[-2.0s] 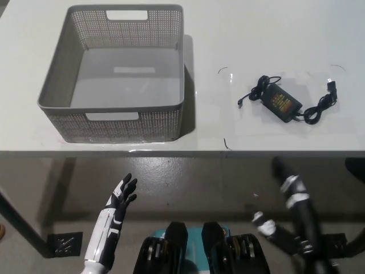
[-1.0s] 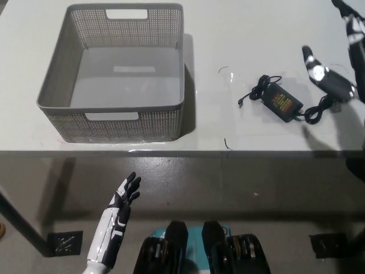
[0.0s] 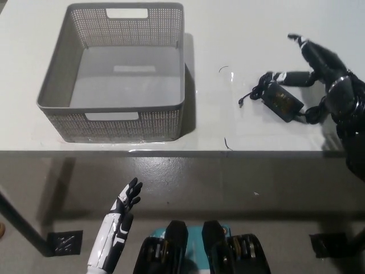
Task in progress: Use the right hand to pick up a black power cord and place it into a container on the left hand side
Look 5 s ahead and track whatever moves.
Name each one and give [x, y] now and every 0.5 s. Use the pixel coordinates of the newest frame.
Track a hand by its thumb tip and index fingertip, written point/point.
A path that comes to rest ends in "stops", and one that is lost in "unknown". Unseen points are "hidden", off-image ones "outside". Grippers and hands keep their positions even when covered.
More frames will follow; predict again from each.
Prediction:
black power cord with adapter: [286, 102] [286, 102] [286, 102] [286, 102] [285, 100] [283, 99] [294, 88] [299, 73] [298, 59] hidden hidden
left robot hand: [131, 214]/[136, 178] [131, 213]/[136, 176] [131, 210]/[136, 173] [130, 208]/[136, 170] [130, 204]/[137, 166] [132, 197]/[138, 158] [133, 191]/[139, 152] [133, 187]/[140, 147] [133, 187]/[140, 147] [133, 188]/[140, 148] [134, 191]/[141, 152]
right robot hand: [266, 76]/[288, 36] [265, 92]/[277, 56] [263, 97]/[273, 62] [271, 105]/[287, 74] [269, 109]/[287, 80] [266, 109]/[283, 81] [279, 94]/[293, 69] [285, 80]/[300, 52] [285, 70]/[301, 37] outside outside

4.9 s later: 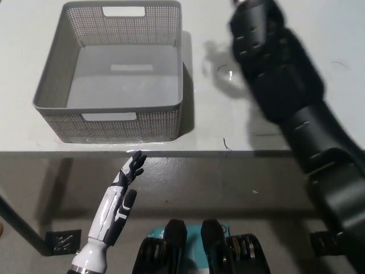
black power cord with adapter: hidden [113, 7] [136, 41] [146, 96] stops
left robot hand: [133, 190]/[140, 151] [136, 193]/[143, 155] [139, 194]/[145, 156] [145, 192]/[152, 154] [152, 196]/[158, 156] [153, 196]/[159, 158] [153, 199]/[159, 162] [152, 198]/[157, 161] [149, 197]/[155, 160] [142, 196]/[148, 160] [135, 198]/[141, 162]
right robot hand: outside [94, 11]/[113, 0] [121, 52]/[131, 10] [122, 80]/[140, 33] [131, 70]/[149, 22] [156, 7]/[197, 0] [279, 0]/[334, 0] [257, 121]/[293, 90] [244, 200]/[266, 153] [244, 214]/[261, 170] [244, 217]/[260, 175]

